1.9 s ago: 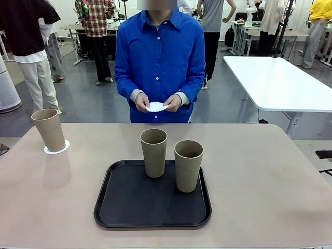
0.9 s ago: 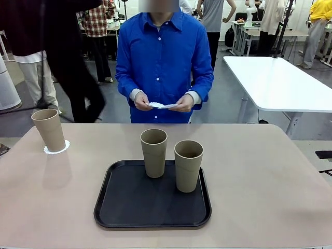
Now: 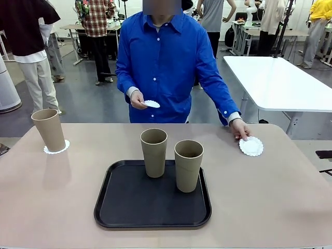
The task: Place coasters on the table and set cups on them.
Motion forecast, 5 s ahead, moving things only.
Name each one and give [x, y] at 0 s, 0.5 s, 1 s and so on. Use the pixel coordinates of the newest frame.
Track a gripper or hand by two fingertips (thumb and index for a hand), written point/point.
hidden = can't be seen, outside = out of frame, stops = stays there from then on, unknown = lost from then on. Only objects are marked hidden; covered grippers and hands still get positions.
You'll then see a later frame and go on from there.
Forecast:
white scalloped coaster: [150, 104] [150, 105] [146, 106] [141, 107] [142, 107] [147, 107] [152, 107] stops
hand on the left: [143, 102]/[147, 106] [144, 104]/[147, 108] [140, 105]/[143, 109] [136, 106]/[138, 110] [137, 107]/[139, 110] [142, 107]/[143, 110] [147, 107]/[148, 110] stops
hand on the right: [245, 140]/[250, 139] [218, 130]/[224, 135] [188, 120]/[190, 125] [157, 111]/[157, 114] [148, 107]/[147, 110] [153, 107]/[152, 110] [158, 107]/[158, 110] stops
robot's right gripper: [319, 155]/outside [319, 155]/outside [319, 155]/outside [319, 155]/outside [319, 155]/outside [309, 137]/[311, 120] [270, 142]/[272, 144] [258, 131]/[259, 142] [256, 132]/[257, 143] [253, 134]/[256, 148] [234, 145]/[240, 162]

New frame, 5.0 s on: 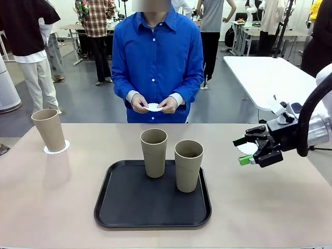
robot's right gripper: [234, 145]/[240, 162] [232, 150]/[236, 166] [232, 148]/[237, 165] [225, 148]/[229, 163] [206, 157]/[210, 172] [204, 157]/[208, 172] [203, 159]/[209, 175] [202, 164]/[211, 180] [199, 164]/[208, 180] [195, 164]/[201, 181] [191, 165]/[198, 182]

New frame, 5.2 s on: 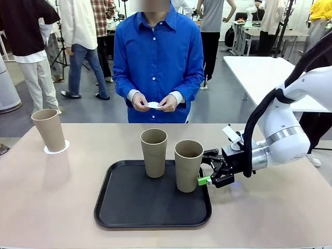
tall tan cup: [188, 165] [188, 165] [188, 165] [186, 164] [185, 164] [183, 162] [190, 152] [212, 118] [225, 112] [239, 106] [251, 100]
robot's right gripper: [191, 165]/[198, 182] [189, 165]/[196, 182] [186, 165]/[193, 182] [183, 165]/[189, 181] [177, 168]/[183, 181] [175, 173]/[177, 178] [179, 163]/[185, 177] [199, 120]/[206, 133] [200, 112]/[207, 125] [205, 114]/[212, 126] [252, 107]/[253, 114]

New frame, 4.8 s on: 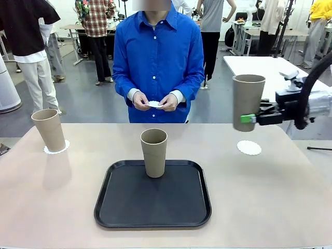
tall tan cup: [247, 102] [256, 98] [266, 94] [275, 89] [267, 103] [260, 116] [258, 121] [255, 125] [254, 127] [253, 129] [253, 130]
robot's right gripper: [235, 112]/[238, 120] [265, 99]/[264, 105] [266, 97]/[264, 103] [268, 97]/[266, 103] [254, 113]/[258, 124] [251, 120]/[255, 131] [250, 128]/[252, 136] [246, 131]/[249, 139] [245, 132]/[248, 140] [244, 134]/[247, 142] [244, 134]/[247, 143]

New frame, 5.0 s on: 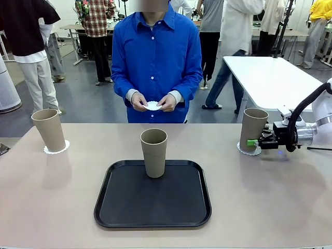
robot's right gripper: [244, 134]/[247, 143] [244, 136]/[247, 144] [245, 136]/[248, 144] [245, 136]/[249, 146] [246, 136]/[249, 145] [247, 135]/[251, 145] [249, 135]/[253, 145] [249, 136]/[254, 146] [255, 134]/[259, 144] [261, 133]/[265, 143] [279, 133]/[276, 138]

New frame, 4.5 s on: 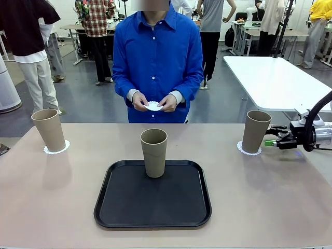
robot's right gripper: [261, 133]/[265, 143] [279, 133]/[276, 138] [291, 125]/[283, 127] [309, 111]/[292, 113] [302, 103]/[282, 106] [305, 103]/[284, 106] [304, 103]/[284, 106] [309, 103]/[288, 104] outside outside outside

